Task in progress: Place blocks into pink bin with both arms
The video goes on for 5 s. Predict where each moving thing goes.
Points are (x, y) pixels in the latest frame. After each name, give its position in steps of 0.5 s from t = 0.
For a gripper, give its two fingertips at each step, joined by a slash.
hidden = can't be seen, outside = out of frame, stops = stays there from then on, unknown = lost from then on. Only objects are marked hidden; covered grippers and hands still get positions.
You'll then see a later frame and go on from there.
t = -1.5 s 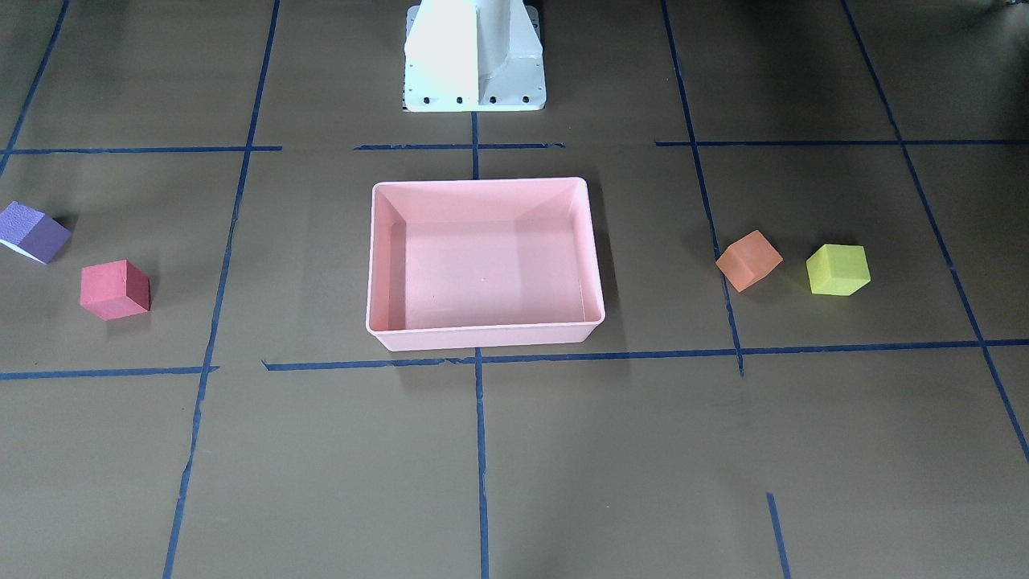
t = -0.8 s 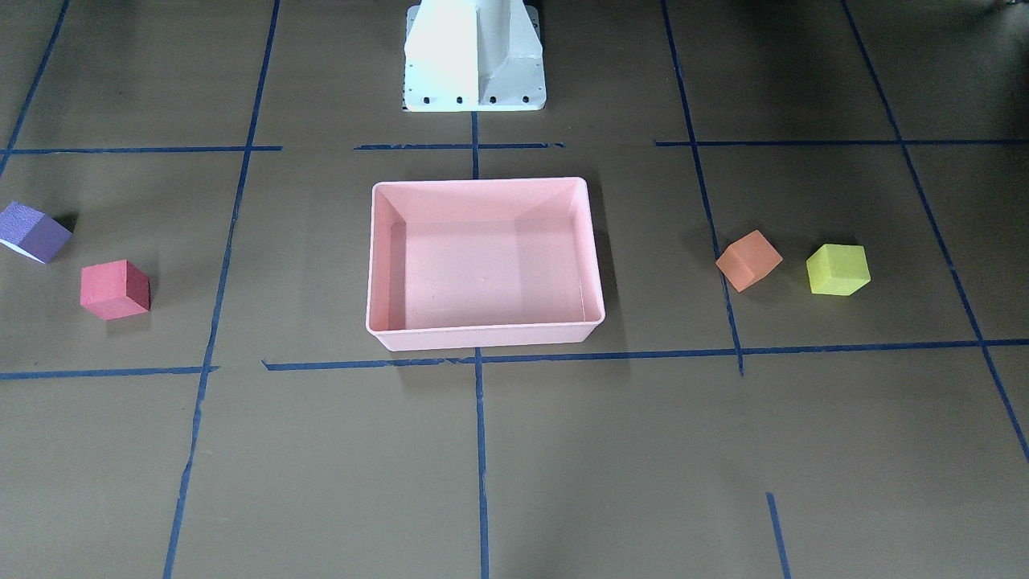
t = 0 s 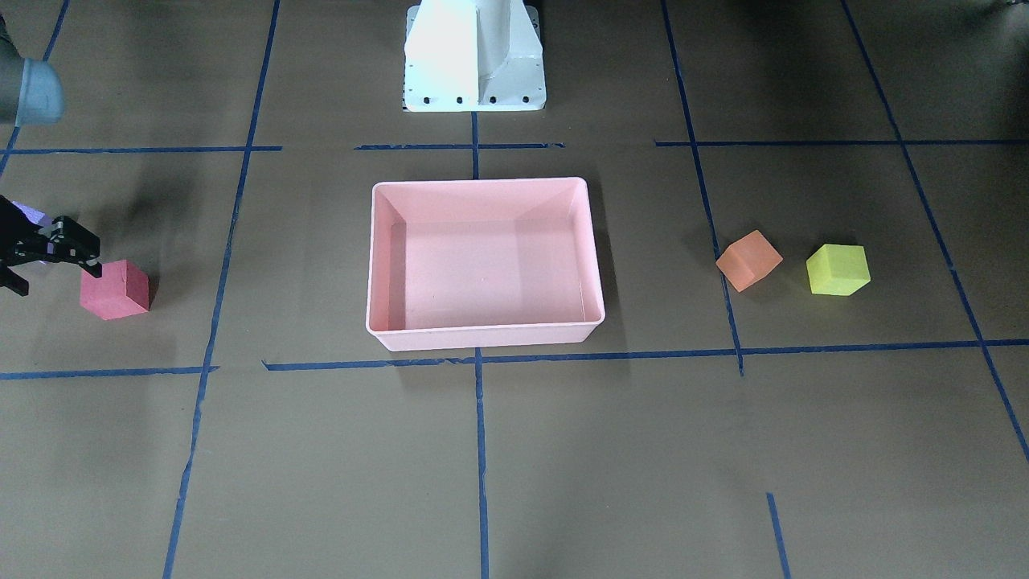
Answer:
red block: (114, 289) (116, 289) (117, 289) (141, 290) (193, 289) (292, 281) (414, 272) (452, 272) (447, 278) stops
robot's left gripper: outside outside outside outside outside outside outside (1010, 225)/(943, 212) (927, 256)/(872, 253) (889, 268)/(837, 266) (866, 272)/(815, 270)
robot's right gripper: (103, 273)/(35, 290) (131, 274)/(68, 291) (145, 286)/(85, 302) (154, 287)/(112, 299) (220, 291)/(176, 298) (343, 269)/(299, 270) (453, 225)/(404, 223) (462, 219)/(397, 217) (355, 256)/(283, 261) (196, 277)/(118, 295) (130, 275)/(50, 298)

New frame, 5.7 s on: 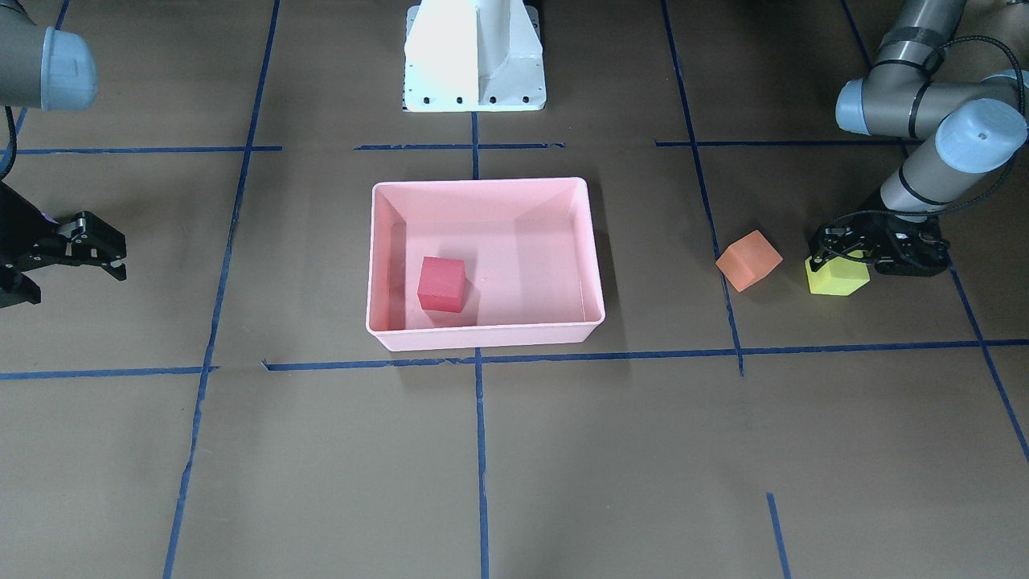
yellow block: (838, 269) (751, 248) (665, 228) (579, 207) (487, 251) stops
purple block: hidden hidden hidden (31, 232) (31, 232) (31, 232) (31, 232) (28, 231) (38, 235) (76, 251) (137, 256)
robot's left gripper: (843, 271)/(811, 269) (856, 279)/(823, 275) (781, 257)/(741, 253) (596, 214)/(553, 212) (562, 206)/(501, 204) (558, 203)/(497, 201) (558, 204)/(497, 201) (558, 204)/(498, 202) (559, 204)/(498, 202) (577, 205)/(515, 198) (664, 231)/(602, 213)
robot's right gripper: (121, 274)/(42, 296) (108, 267)/(32, 288) (55, 244)/outside outside outside outside (24, 231)/outside (36, 232)/outside (42, 233)/outside (76, 247)/(38, 243) (150, 269)/(110, 265)

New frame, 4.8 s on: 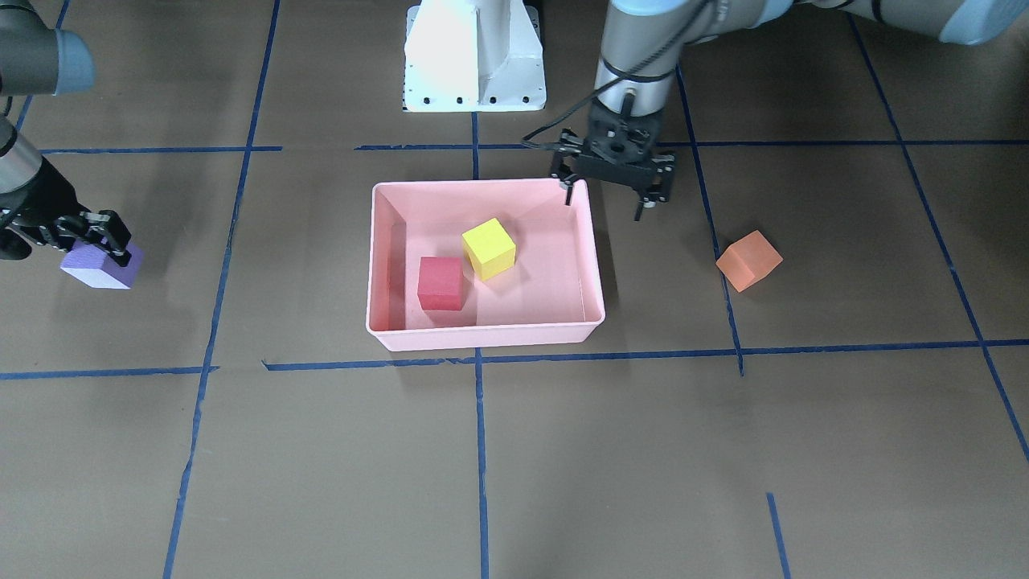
purple block: (101, 262) (208, 243) (315, 224) (415, 226) (447, 230) stops
orange block: (748, 261) (748, 261) (748, 261) (748, 261) (748, 261) (748, 261) (748, 261) (748, 261) (733, 256) (719, 251) (709, 248)
robot's left gripper: (629, 220)/(567, 206) (729, 245)/(665, 225) (785, 251)/(722, 233) (799, 251)/(737, 239) (816, 240)/(757, 241) (784, 232)/(736, 246) (770, 233)/(725, 250) (762, 246)/(717, 264) (752, 252)/(722, 264) (739, 247)/(712, 255) (644, 235)/(614, 235)
robot's right gripper: (123, 262)/(85, 259) (222, 269)/(178, 264) (360, 222)/(318, 216) (437, 188)/(374, 182) (411, 203)/(345, 197) (374, 210)/(306, 205) (360, 208)/(291, 204) (358, 209)/(289, 204) (357, 208)/(288, 204) (342, 210)/(272, 206) (272, 214)/(197, 219)

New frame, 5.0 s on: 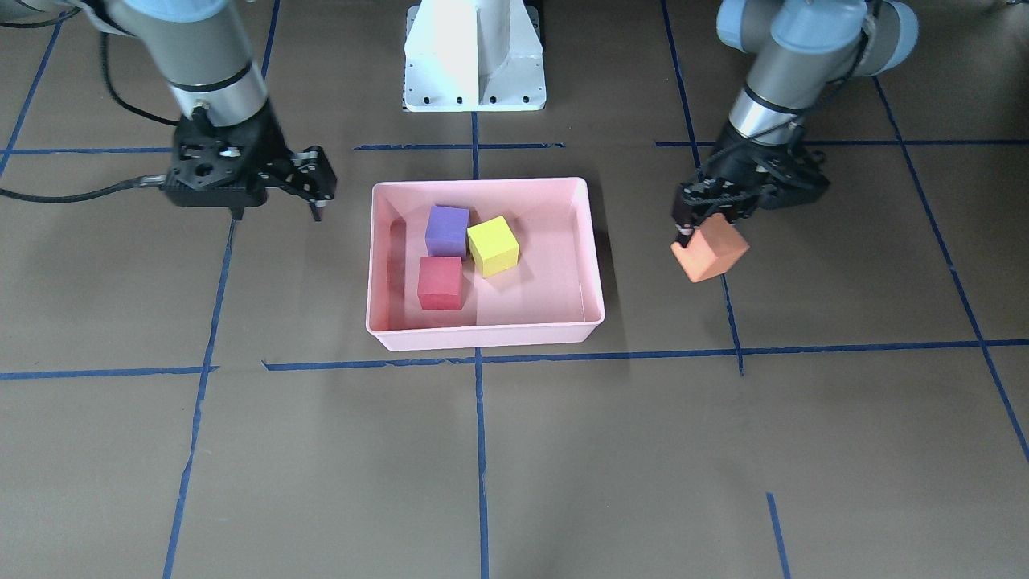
orange block: (709, 248) (563, 243) (554, 237) stops
robot's left gripper: (644, 235)/(614, 235) (592, 210)/(540, 209) (650, 212)/(587, 203) (804, 239)/(738, 219) outside/(965, 212) outside outside stops
robot's right gripper: (272, 214)/(197, 219) (214, 211)/(136, 221) (164, 211)/(84, 224) (10, 192)/outside outside outside outside stops

